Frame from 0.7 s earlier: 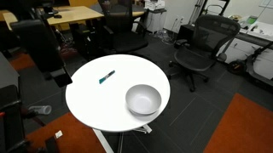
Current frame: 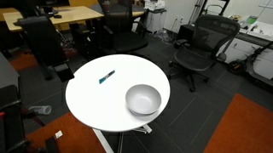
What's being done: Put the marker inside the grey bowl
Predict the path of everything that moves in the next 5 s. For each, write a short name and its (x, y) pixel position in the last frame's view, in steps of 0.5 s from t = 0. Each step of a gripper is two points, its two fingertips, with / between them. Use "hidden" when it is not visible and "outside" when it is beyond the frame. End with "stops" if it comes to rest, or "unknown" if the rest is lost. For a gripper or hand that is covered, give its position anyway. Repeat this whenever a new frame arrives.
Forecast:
teal marker: (107, 77) (107, 77) (107, 77) (107, 77) (107, 77) (107, 77) (107, 77) (107, 77) (108, 76) (118, 68) (128, 61)
gripper: (70, 78)/(62, 61) (87, 56)/(72, 50) (100, 61)/(85, 57) (109, 64)/(95, 61) (114, 69)/(100, 66) (113, 74)/(101, 70) (114, 74)/(103, 70) (116, 75)/(106, 72) (114, 75)/(110, 74) (118, 71)/(115, 71) (134, 56)/(132, 56)

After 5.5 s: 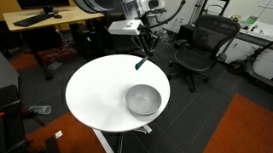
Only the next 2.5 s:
teal marker: (144, 60) (147, 73) (149, 85) (148, 92) (145, 96) (141, 100)
gripper: (152, 56)/(149, 55) (161, 69)/(158, 68) (161, 84)/(159, 82) (159, 88)/(156, 86) (160, 90)/(154, 86) (162, 92)/(150, 83)

